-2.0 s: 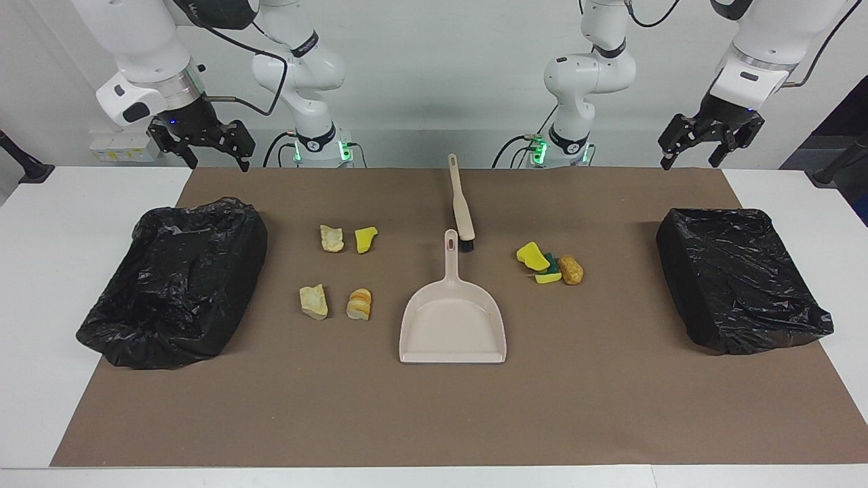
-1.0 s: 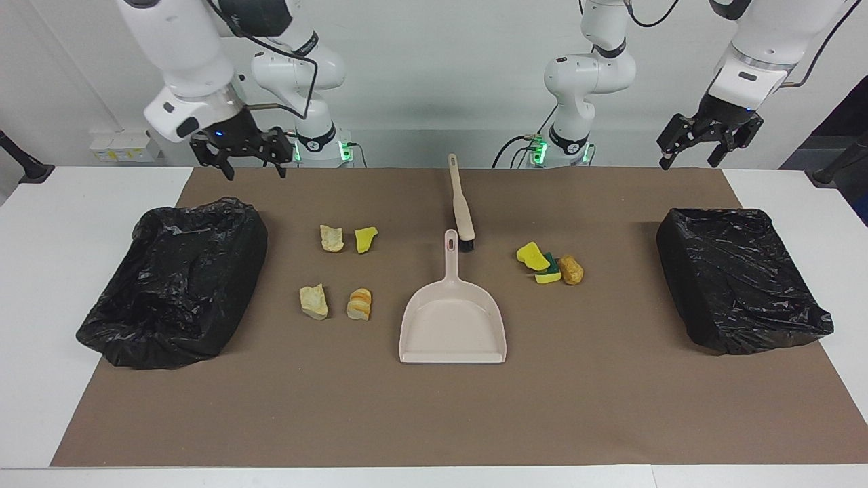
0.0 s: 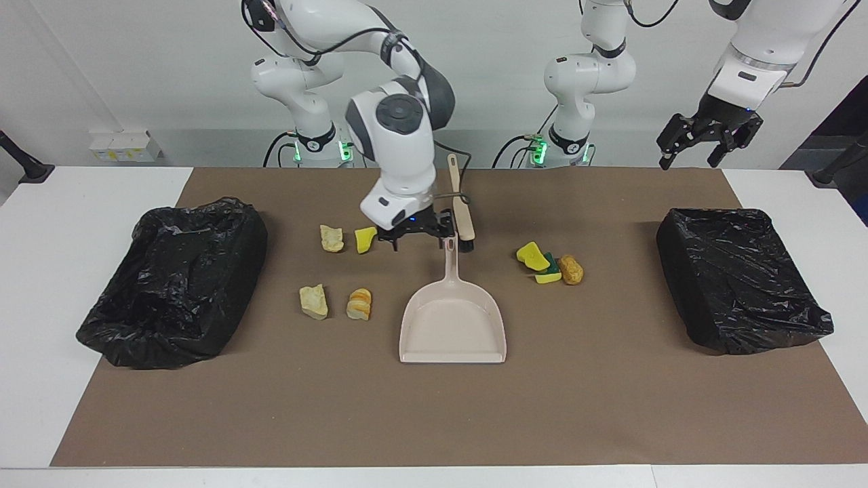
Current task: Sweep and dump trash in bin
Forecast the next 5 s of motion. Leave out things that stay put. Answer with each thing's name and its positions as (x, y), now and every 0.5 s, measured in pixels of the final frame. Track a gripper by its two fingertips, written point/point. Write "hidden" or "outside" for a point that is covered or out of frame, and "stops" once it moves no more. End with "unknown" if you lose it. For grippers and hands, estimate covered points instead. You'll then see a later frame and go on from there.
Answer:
beige dustpan: (453, 314) (453, 314) (453, 315) (447, 318) (428, 320) (419, 314) (417, 300) (412, 286) (409, 282) (409, 276) (410, 264)
beige hand brush: (461, 207) (461, 207) (461, 207) (461, 207) (461, 207) (461, 207) (461, 207) (461, 207) (461, 207) (469, 206) (493, 203)
robot's left gripper: (666, 167)/(711, 164) (665, 166)/(709, 164) (664, 167)/(709, 164) (663, 166)/(708, 164) (610, 178)/(653, 177) (514, 184)/(552, 180) (458, 191)/(491, 188) (442, 185)/(473, 183) (443, 186)/(470, 185) (452, 188)/(461, 188) (475, 178)/(484, 177)
robot's right gripper: (395, 248)/(436, 246) (430, 257)/(467, 257) (437, 260)/(459, 260) (440, 261)/(452, 261) (395, 261)/(408, 257) (373, 263)/(385, 257) (356, 267)/(365, 257) (350, 263)/(356, 252) (347, 263)/(352, 252) (342, 264)/(347, 253) (349, 258)/(352, 246)

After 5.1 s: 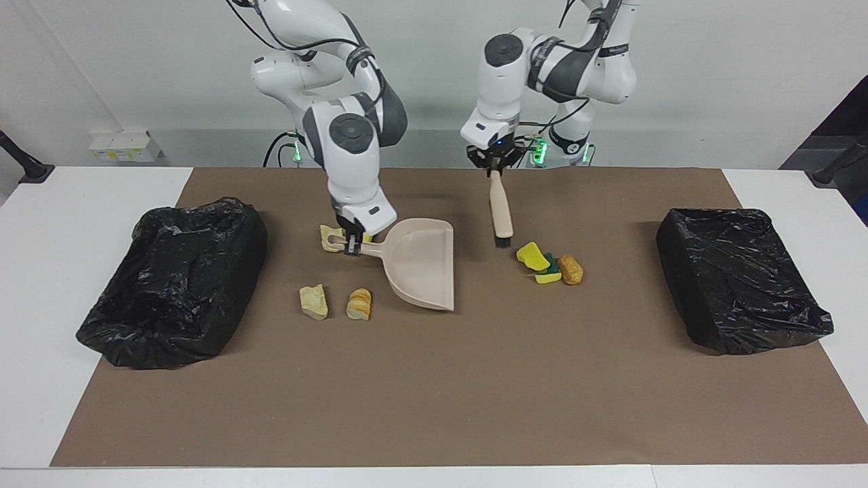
beige dustpan: (411, 260) (440, 249) (450, 250) (453, 252) (454, 255) (448, 262) (425, 270) (368, 272) (279, 266) (181, 247) (108, 227)
beige hand brush: (499, 202) (576, 223) (611, 254) (570, 264) (513, 246) (489, 238) (504, 225) (505, 211) (470, 211) (459, 213) (460, 213)
yellow sponge piece: (533, 255) (533, 255) (533, 255) (520, 252) (462, 242) (440, 246) (414, 255) (358, 258) (270, 253) (174, 233) (105, 213)
yellow and green sponge piece: (548, 272) (548, 272) (547, 272) (533, 269) (476, 258) (452, 265) (429, 275) (374, 279) (285, 272) (188, 252) (116, 234)
brown oval nugget: (571, 270) (571, 270) (570, 270) (552, 266) (495, 252) (470, 255) (446, 258) (392, 258) (308, 252) (216, 236) (150, 224)
robot's left gripper: (491, 175)/(500, 175) (563, 196)/(573, 194) (592, 226)/(602, 225) (557, 235)/(566, 234) (499, 216)/(508, 216) (473, 208)/(482, 209) (492, 199)/(501, 199) (498, 176)/(507, 176) (454, 192)/(462, 191) (447, 189)/(456, 189) (446, 195)/(464, 194)
robot's right gripper: (357, 255)/(359, 244) (390, 247)/(390, 237) (398, 248)/(398, 238) (399, 249)/(400, 239) (401, 253)/(401, 244) (393, 258)/(394, 248) (371, 263)/(373, 253) (307, 275)/(308, 263) (206, 268)/(209, 256) (88, 238)/(93, 226) (0, 192)/(9, 180)

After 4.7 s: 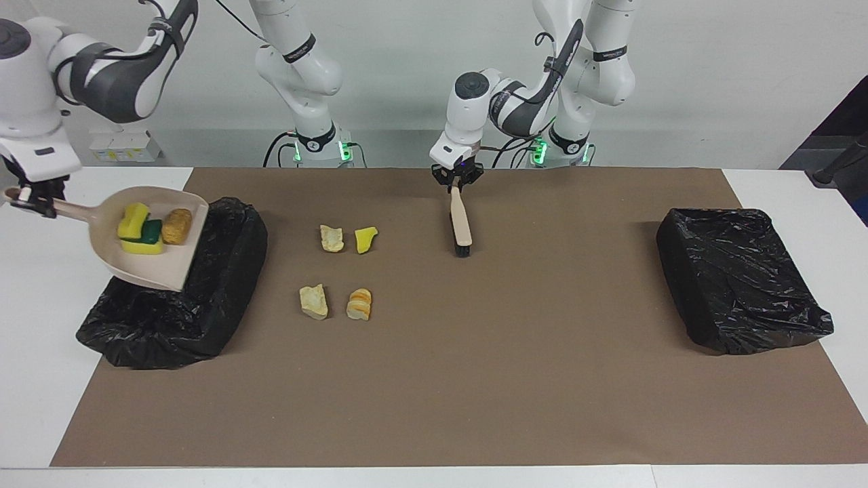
beige dustpan: (138, 235) (95, 221) (103, 213) (111, 203) (203, 227) (286, 261) (363, 287) (428, 316) (456, 327) stops
yellow sponge piece: (133, 220) (103, 211) (157, 227) (164, 249) stops
yellow and green sponge piece: (145, 240) (110, 233) (159, 242) (179, 239) hidden (179, 239) stops
brown oval nugget: (176, 226) (148, 224) (200, 231) (199, 232) hidden (199, 232) stops
robot's left gripper: (448, 192)/(456, 192) (447, 199)/(477, 196) (478, 217)/(510, 210) (527, 212)/(562, 206) (594, 215)/(632, 211) (639, 187)/(681, 184) (658, 162)/(705, 159) stops
robot's right gripper: (46, 214)/(54, 202) (8, 185)/(17, 174) (17, 172)/(26, 162) (21, 161)/(31, 150) (132, 195)/(140, 185) (230, 221)/(241, 213) (331, 236)/(343, 231) (406, 258)/(419, 256) (442, 270)/(457, 269) (426, 268)/(465, 266) (438, 224)/(475, 221)

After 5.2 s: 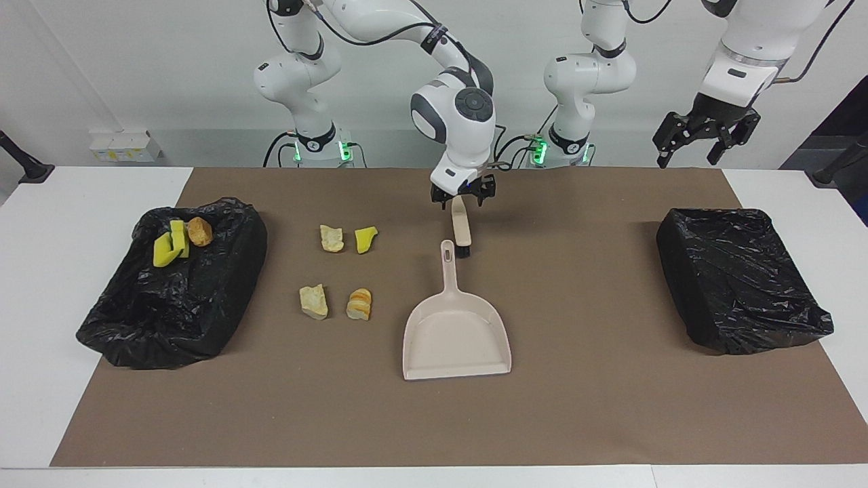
beige hand brush: (460, 213) (460, 213) (456, 211) (448, 207) (408, 211) (353, 240) (310, 248) (321, 237) (338, 240) (324, 271) (291, 293)
pale bread chunk: (331, 239) (331, 239) (331, 239) (331, 239) (331, 239) (331, 239) (331, 239) (343, 243) (360, 250) stops
robot's left gripper: (664, 165)/(710, 161) (664, 165)/(710, 161) (664, 165)/(710, 161) (664, 165)/(710, 161) (664, 165)/(710, 161) (664, 165)/(710, 161) (664, 165)/(710, 162) (664, 165)/(710, 162) (664, 165)/(710, 162) (663, 165)/(710, 162) (615, 199)/(660, 195)
robot's right gripper: (444, 208)/(478, 205) (441, 193)/(465, 192) (450, 186)/(464, 185) (441, 178)/(449, 178) (411, 178)/(420, 180) (360, 204)/(370, 207) (321, 209)/(330, 212) (323, 189)/(332, 192) (352, 206)/(362, 208) (329, 233)/(339, 235) (285, 258)/(295, 257)

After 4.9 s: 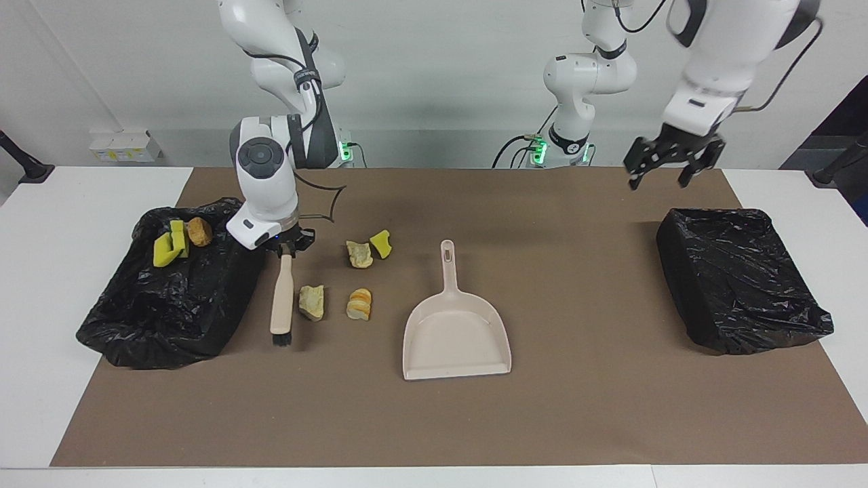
beige dustpan: (456, 328) (456, 328) (456, 328) (456, 328) (456, 328) (457, 328) (461, 328) (470, 328) (490, 308) (495, 286) (495, 269)
beige hand brush: (282, 294) (321, 284) (341, 264) (330, 267) (317, 270) (315, 271) (314, 271) (323, 258) (336, 240) (354, 233) (363, 229)
pale bread chunk: (359, 253) (361, 252) (369, 245) (370, 244) (370, 244) (370, 244) (370, 244) (370, 244) (370, 244) (383, 243) (389, 243)
small yellow sponge wedge: (381, 243) (383, 242) (391, 238) (392, 237) (392, 237) (392, 237) (392, 237) (392, 237) (392, 237) (400, 237) (408, 237)
large pale bread chunk: (311, 302) (336, 282) (358, 256) (359, 258) (359, 258) (359, 258) (359, 258) (359, 258) (359, 258) (369, 255) (373, 254)
orange striped bread roll: (359, 304) (364, 301) (385, 289) stops
robot's left gripper: (638, 185)/(683, 182) (529, 221)/(570, 217) (467, 261)/(505, 257) (454, 266)/(492, 264) (435, 270)/(473, 269) (438, 272)/(468, 271) (449, 276)/(462, 275) (469, 273)/(482, 274) (514, 252)/(527, 258) (537, 245)/(545, 254) (539, 237)/(545, 247)
robot's right gripper: (283, 255)/(293, 255) (296, 255)/(305, 251) (318, 236)/(327, 231) (303, 238)/(313, 233) (298, 240)/(307, 236) (299, 240)/(309, 236) (299, 239)/(309, 236) (316, 224)/(326, 224) (334, 205)/(343, 205) (358, 198)/(367, 199) (376, 193)/(385, 195)

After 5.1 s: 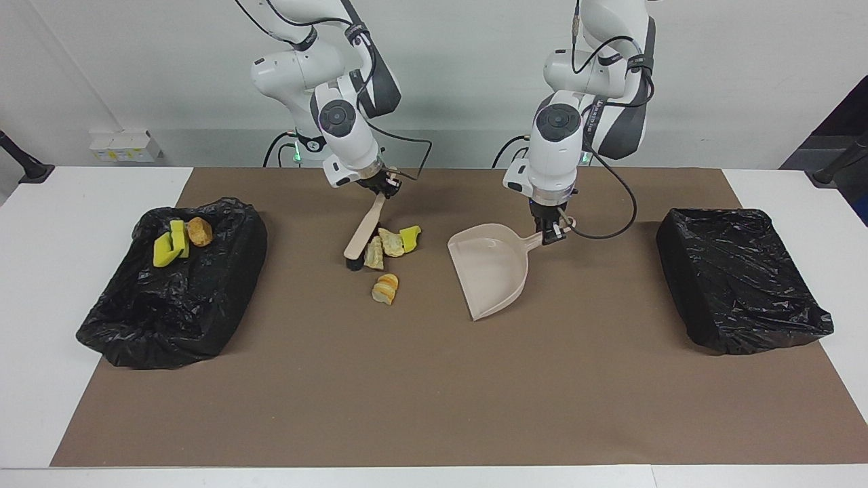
beige dustpan: (495, 264) (495, 260) (495, 260) (495, 260) (495, 260) (495, 260) (495, 260) (492, 262) (493, 266) (501, 275) (534, 294)
beige hand brush: (365, 228) (396, 232) (449, 236) (445, 240) (400, 256) (360, 274) (419, 263) (458, 244) (440, 241) (433, 223) (449, 198)
pale bread chunk: (391, 243) (419, 248) (471, 256) (488, 253) (487, 253) (487, 253) (488, 253) (499, 252) (497, 255) (504, 264) (536, 281)
small yellow sponge wedge: (410, 237) (436, 241) (475, 241) (482, 240) (477, 241) (477, 241) (478, 241) (480, 242) (475, 247) (480, 256) (507, 278)
large pale bread chunk: (374, 253) (397, 259) (458, 281) (488, 280) (488, 278) (488, 278) (488, 278) (496, 282) (498, 285) (513, 295) (555, 313)
orange striped bread roll: (385, 289) (387, 290) (387, 290) (387, 290) (387, 290) (391, 289) (439, 277) (480, 264) (474, 271) (483, 282) (518, 304)
robot's left gripper: (540, 234)/(546, 244) (540, 231)/(545, 241) (540, 231)/(545, 241) (540, 231)/(545, 241) (540, 231)/(545, 241) (540, 231)/(545, 240) (538, 232)/(544, 241) (534, 231)/(540, 239) (531, 231)/(538, 240) (537, 236)/(546, 244) (565, 244)/(576, 251)
robot's right gripper: (380, 194)/(388, 196) (414, 200)/(422, 202) (454, 205)/(463, 205) (450, 202)/(459, 200) (381, 226)/(391, 226) (352, 241)/(361, 240) (411, 230)/(420, 227) (444, 216)/(453, 213) (424, 208)/(433, 205) (419, 192)/(428, 190) (442, 168)/(451, 167)

